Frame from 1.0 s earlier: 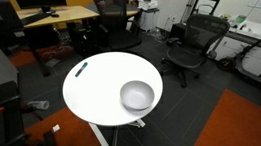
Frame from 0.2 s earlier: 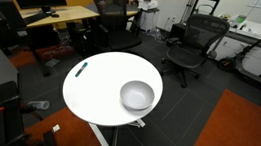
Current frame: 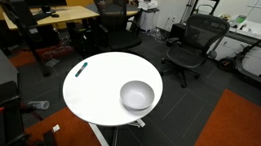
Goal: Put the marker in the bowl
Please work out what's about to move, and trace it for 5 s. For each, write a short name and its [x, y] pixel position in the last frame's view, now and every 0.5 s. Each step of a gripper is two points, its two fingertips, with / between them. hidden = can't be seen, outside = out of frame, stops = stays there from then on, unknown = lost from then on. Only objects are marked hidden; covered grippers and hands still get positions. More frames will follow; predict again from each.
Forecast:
gripper: [38, 40]/[27, 34] [63, 37]/[49, 34] [70, 46]/[55, 43] [76, 54]/[62, 51] [81, 58]/[67, 56] [84, 61]/[70, 60] [87, 63]/[73, 62] [88, 66]/[75, 65] [89, 67]/[76, 66] [88, 69]/[79, 69] [85, 69]/[83, 69]

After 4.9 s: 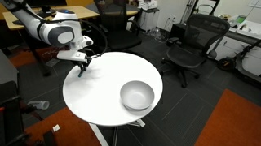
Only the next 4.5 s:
teal marker: [84, 70] [88, 66] [98, 59] [108, 59] [118, 64] [125, 69] [131, 76] [134, 84] [135, 91] [136, 97]
gripper: [86, 69]/[82, 69] [89, 68]/[87, 68] [101, 58]/[98, 57] [111, 57]/[109, 57] [122, 64]/[119, 64] [128, 69]/[125, 68] [135, 75]/[131, 74] [139, 83]/[136, 81] [142, 86]/[133, 82] [146, 86]/[131, 79]

